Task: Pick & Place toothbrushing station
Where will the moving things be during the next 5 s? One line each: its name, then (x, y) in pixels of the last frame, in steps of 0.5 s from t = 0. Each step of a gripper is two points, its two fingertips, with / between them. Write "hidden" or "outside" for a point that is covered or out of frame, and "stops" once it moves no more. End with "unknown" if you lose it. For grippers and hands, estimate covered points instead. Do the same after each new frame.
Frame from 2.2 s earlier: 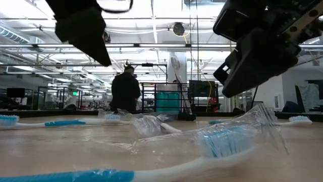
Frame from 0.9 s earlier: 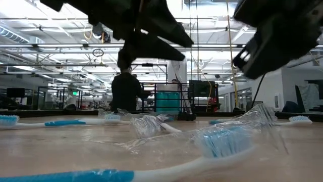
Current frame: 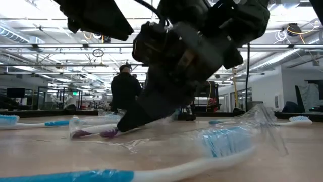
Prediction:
purple and white toothbrush: (132, 125) (132, 125) (132, 125) (132, 125) (132, 125) (131, 125) (131, 125) (138, 125) (167, 127) stops
wrapped purple and white toothbrush: (116, 126) (116, 125) (116, 125) (116, 125) (116, 125) (114, 125) (114, 125) (114, 125) (205, 121) (209, 121) (209, 121)
robot's left gripper: (129, 38)/(134, 34) (121, 37)/(126, 33) (140, 82)/(147, 74) (129, 94)/(136, 85) (112, 119)/(122, 111) (106, 130)/(115, 125) (114, 136)/(124, 131) (116, 150)/(127, 146) (120, 149)/(120, 149) (128, 123)/(129, 122) (146, 113)/(154, 106)
robot's right gripper: (121, 137)/(121, 137) (119, 100)/(119, 100) (206, 44)/(206, 44) (250, 83)/(245, 83) (259, 83)/(249, 83) (267, 84)/(255, 84) (268, 83)/(256, 84) (267, 81)/(254, 82) (265, 78)/(253, 80) stops

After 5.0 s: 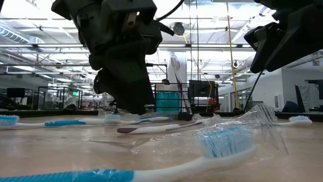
purple and white toothbrush: (167, 127) (167, 127) (164, 126) (162, 124) (159, 122) (159, 122) (159, 122) (160, 122) (161, 122) (171, 121) (182, 120)
robot's left gripper: (146, 113)/(154, 106) (142, 136)/(148, 137) (141, 152)/(142, 155) (135, 122)/(135, 122) (151, 110)/(151, 111) (146, 120)/(149, 122) (149, 123)/(151, 124) (148, 136)/(151, 139) (149, 136)/(149, 137) (152, 110)/(152, 110) (151, 80)/(151, 80)
robot's right gripper: (265, 79)/(253, 80) (260, 79)/(250, 79) (259, 78)/(249, 79) (253, 76)/(244, 77) (252, 74)/(244, 76) (256, 75)/(246, 77) (256, 75)/(246, 77) (255, 74)/(246, 76) (260, 74)/(249, 76) stops

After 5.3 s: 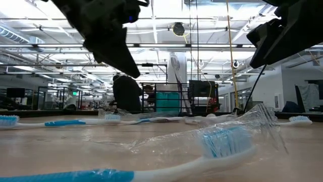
wrapped blue and white toothbrush: (139, 120) (139, 120) (139, 120) (139, 120) (130, 120) (124, 120) (124, 120) (121, 120) (152, 122) (160, 122) (160, 122)
robot's left gripper: (140, 77)/(140, 77) (151, 87)/(151, 86) (149, 97)/(150, 96) (125, 108)/(125, 107) (95, 115)/(95, 116) (114, 101)/(115, 100) (115, 110)/(116, 110) (87, 129)/(87, 129) (166, 93)/(166, 92) (138, 112)/(137, 113) (145, 108)/(135, 114)
robot's right gripper: (264, 72)/(252, 75) (249, 90)/(243, 88) (237, 92)/(233, 90) (251, 93)/(245, 91) (254, 93)/(248, 92) (257, 87)/(249, 87) (251, 85)/(244, 85) (261, 83)/(252, 84) (260, 82)/(251, 83) (262, 83)/(252, 84) (263, 84)/(253, 84)

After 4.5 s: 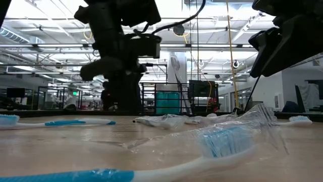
wrapped blue and white toothbrush: (160, 122) (160, 122) (164, 122) (167, 122) (166, 120) (166, 119) (168, 119) (171, 119) (174, 88) (155, 44) (138, 28)
robot's left gripper: (138, 112)/(137, 113) (145, 108)/(135, 114) (146, 119)/(137, 125) (152, 117)/(140, 123) (163, 110)/(151, 117) (164, 113)/(152, 119) (161, 127)/(152, 131) (155, 128)/(153, 128) (162, 102)/(161, 103) (151, 39)/(150, 38) (136, 38)/(136, 38)
robot's right gripper: (262, 83)/(252, 84) (263, 84)/(253, 84) (265, 85)/(255, 85) (269, 86)/(258, 86) (269, 87)/(259, 87) (269, 87)/(259, 87) (269, 86)/(258, 86) (271, 85)/(260, 86) (284, 83)/(270, 85) (269, 72)/(258, 73) outside/(184, 1)

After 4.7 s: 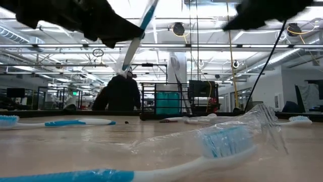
wrapped blue and white toothbrush: (141, 29) (137, 27) (132, 24) (130, 22) (130, 23) (131, 24) (132, 26) (133, 30) stops
robot's left gripper: (145, 34)/(145, 33) (133, 37)/(133, 36) (133, 28)/(133, 27) (133, 31)/(133, 30) (133, 30)/(133, 30) (134, 31)/(134, 31) (135, 35)/(135, 34) (135, 38)/(135, 37) (136, 40)/(136, 40) stops
robot's right gripper: (230, 34)/(222, 37) outside (158, 11)/(158, 15) (153, 21)/(154, 25) (153, 22)/(154, 26) (154, 24)/(154, 28) (151, 17)/(151, 22) (142, 7)/(142, 15) outside/(140, 4) (123, 9)/(123, 13) (122, 5)/(122, 9)

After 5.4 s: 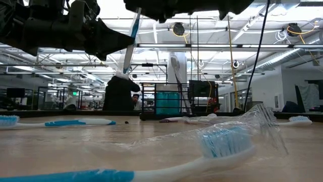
wrapped blue and white toothbrush: (134, 32) (134, 32) (134, 32) (140, 27) (146, 32) (153, 37) (154, 49) (153, 62) (150, 73) (146, 81) (146, 84)
robot's left gripper: (136, 42)/(136, 41) (136, 42)/(136, 41) (136, 41)/(135, 40) (135, 46)/(134, 43) (120, 37)/(118, 34) (108, 53)/(104, 52) (109, 51)/(106, 49) (111, 50)/(109, 49) stops
robot's right gripper: (125, 5)/(127, 11) (134, 7)/(135, 11) (135, 11)/(135, 11) (143, 7)/(143, 8) (147, 10)/(147, 11) (154, 23)/(154, 23) (156, 30)/(157, 30) (153, 46)/(153, 46) (148, 59)/(148, 59) (142, 70)/(142, 70) (142, 70)/(143, 70)

